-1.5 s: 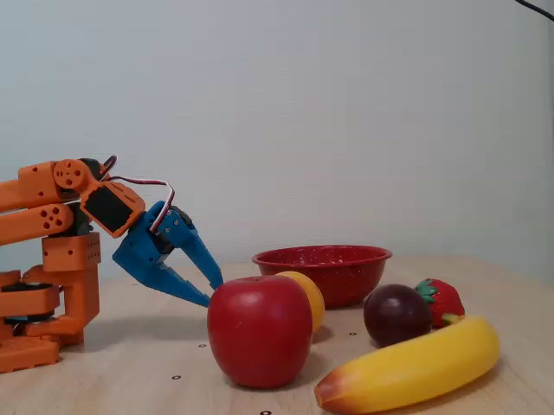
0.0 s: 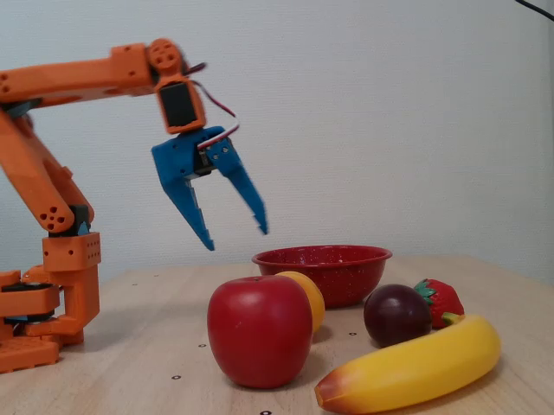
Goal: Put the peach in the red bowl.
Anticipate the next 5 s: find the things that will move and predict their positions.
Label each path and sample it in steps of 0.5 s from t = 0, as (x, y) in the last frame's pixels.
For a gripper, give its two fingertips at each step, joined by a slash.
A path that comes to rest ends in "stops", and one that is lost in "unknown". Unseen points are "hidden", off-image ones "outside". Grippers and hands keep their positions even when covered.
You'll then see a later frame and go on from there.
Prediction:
yellow-orange peach: (290, 306) (290, 306) (299, 306) (308, 305) (308, 305) (308, 305) (305, 223) (302, 142) (314, 235) (344, 270) (324, 271)
blue robot gripper: (212, 250)/(266, 233) (234, 281)/(311, 275) (258, 306)/(345, 300) (273, 320)/(360, 311) (272, 323)/(356, 316) (272, 327)/(352, 322) (279, 249)/(346, 228) (287, 171)/(339, 134) (295, 259)/(348, 236) (306, 263)/(359, 234) (293, 189)/(312, 176)

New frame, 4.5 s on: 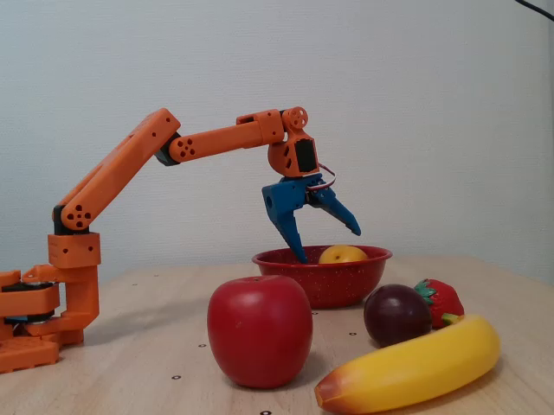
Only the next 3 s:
yellow-orange peach: (344, 270) (324, 271) (314, 271) (319, 271) (330, 270) (340, 272) (345, 273)
blue robot gripper: (306, 263)/(359, 234) (293, 189)/(312, 176) (234, 178)/(239, 170) (209, 237)/(214, 228) (224, 300)/(228, 290) (220, 308)/(225, 299) (218, 312)/(223, 303)

